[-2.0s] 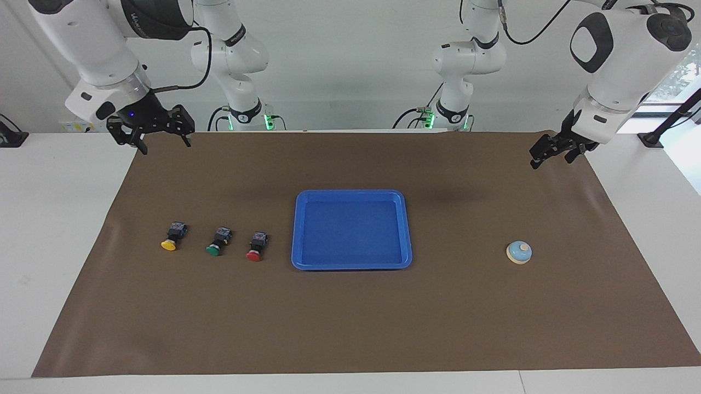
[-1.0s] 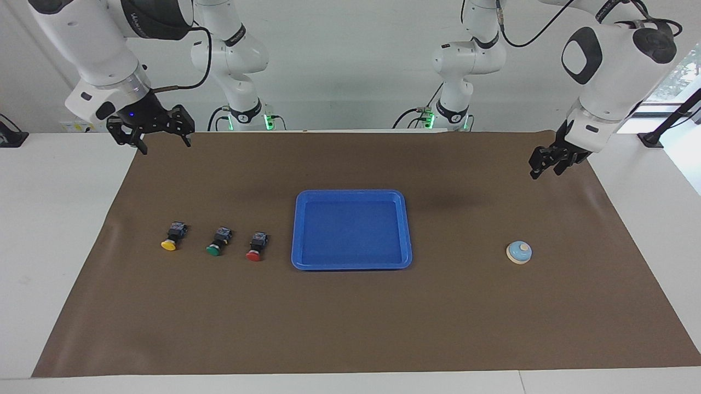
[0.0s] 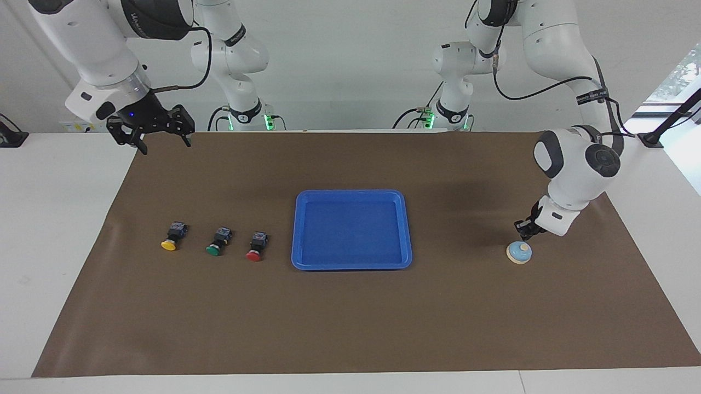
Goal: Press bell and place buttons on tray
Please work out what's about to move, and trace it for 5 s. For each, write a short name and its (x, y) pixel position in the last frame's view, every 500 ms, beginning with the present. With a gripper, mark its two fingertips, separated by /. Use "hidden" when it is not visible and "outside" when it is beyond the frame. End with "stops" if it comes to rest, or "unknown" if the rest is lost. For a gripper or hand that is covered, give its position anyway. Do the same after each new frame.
robot's left gripper: (527, 241)/(527, 241) (531, 247)/(531, 247) (529, 249)/(529, 249) (529, 250)/(529, 250) (543, 240)/(545, 239) (548, 198)/(575, 194) (545, 170)/(578, 166) (542, 169)/(576, 165) stops
robot's right gripper: (146, 151)/(187, 144) (146, 151)/(187, 144) (146, 151)/(187, 144) (146, 151)/(187, 144) (146, 151)/(187, 144) (146, 151)/(187, 144) (147, 150)/(187, 143) (148, 150)/(188, 143) (149, 150)/(189, 143) (196, 165)/(232, 162) (234, 203)/(266, 205)

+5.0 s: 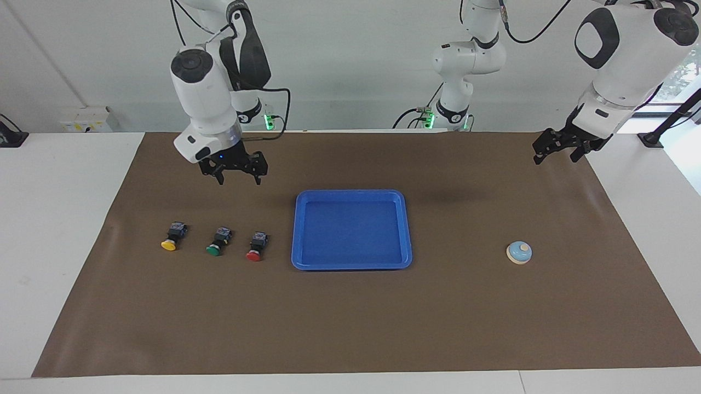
red push button: (257, 246) (257, 246) (257, 246) (255, 246) (258, 245) (282, 234) (311, 225) (315, 228) stops
robot's right gripper: (235, 205)/(266, 207) (242, 226)/(271, 230) (245, 237)/(272, 243) (251, 242)/(266, 246) (253, 242)/(265, 245) (281, 228)/(295, 230) (311, 221)/(323, 222) (311, 224)/(323, 225) (302, 220)/(330, 224) (274, 210)/(304, 217) (228, 210)/(259, 215)

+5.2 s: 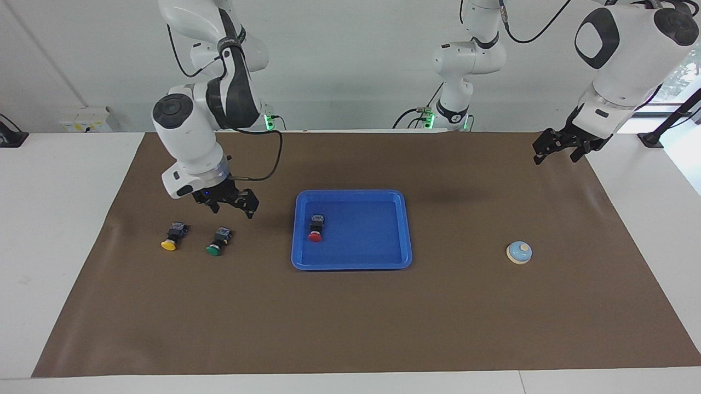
green push button: (219, 242) (219, 242) (219, 242) (219, 242) (219, 242) (218, 242) (240, 236) (298, 223) (339, 218) (352, 222) (350, 227)
robot's right gripper: (210, 212)/(241, 217) (189, 217)/(217, 225) (199, 223)/(226, 230) (208, 231)/(235, 236) (213, 235)/(233, 239) (217, 237)/(229, 240) (231, 233)/(244, 235) (301, 215)/(315, 217) (340, 213)/(353, 213) (349, 219)/(361, 219) (344, 223)/(356, 224)

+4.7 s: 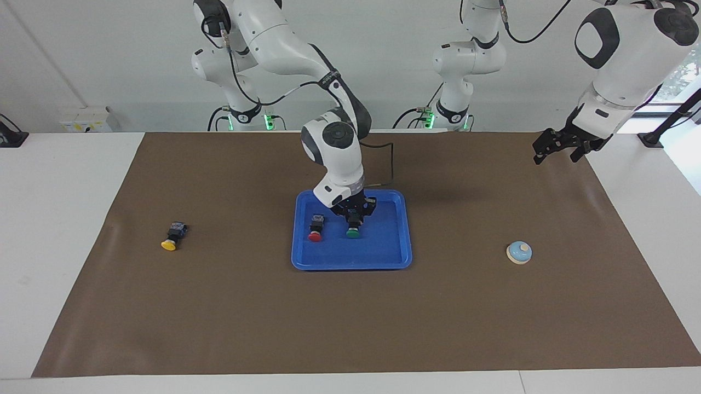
yellow push button: (173, 236) (173, 236) (173, 236) (173, 236) (173, 236) (173, 236) (173, 236) (173, 236) (173, 236) (174, 237) (214, 236)
robot's right gripper: (348, 221)/(361, 221) (341, 225)/(354, 226) (337, 226)/(356, 227) (304, 221)/(334, 226) (229, 221)/(261, 227) (166, 222)/(196, 230) (150, 223)/(178, 230) (156, 227)/(183, 233) (164, 230)/(181, 235) (170, 233)/(182, 235) (204, 233)/(218, 235)

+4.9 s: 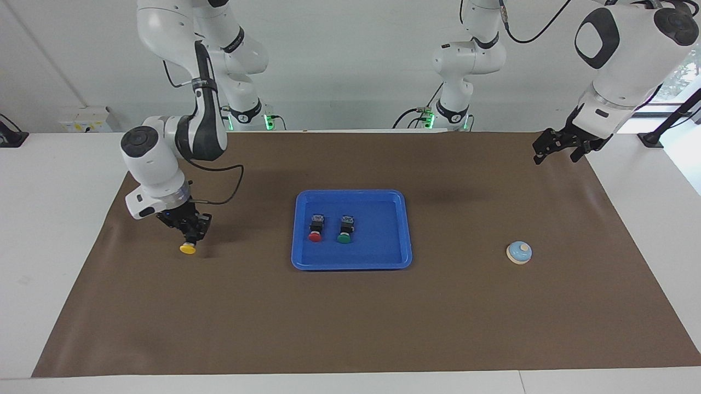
yellow push button: (192, 240) (281, 227) (351, 214) (368, 227) stops
robot's right gripper: (188, 234)/(202, 237) (277, 222)/(290, 224) (347, 210)/(360, 212) (362, 225)/(375, 226) (359, 225)/(375, 227) (343, 218)/(372, 224) (282, 207)/(314, 214) (207, 198)/(243, 199) (172, 166)/(210, 164) (150, 141)/(189, 141) (148, 143)/(188, 143)

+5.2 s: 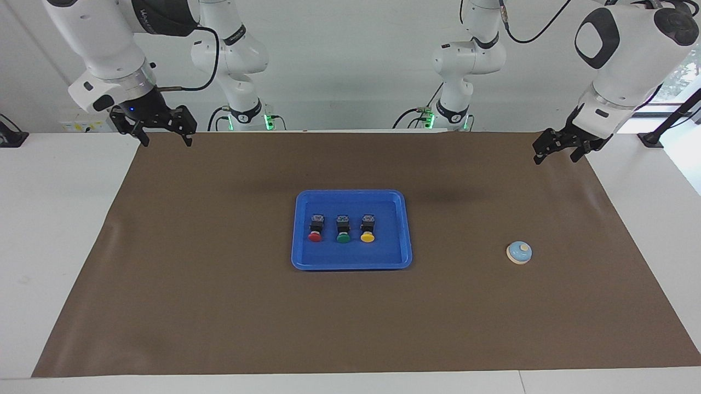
robot's left gripper: (541, 164)/(576, 162) (541, 164)/(576, 162) (541, 164)/(576, 162) (541, 164)/(576, 162) (541, 164)/(576, 162) (541, 164)/(576, 162) (541, 164)/(576, 162) (544, 191)/(563, 190) (541, 217)/(541, 217) (541, 242)/(541, 242) (537, 249)/(537, 249)

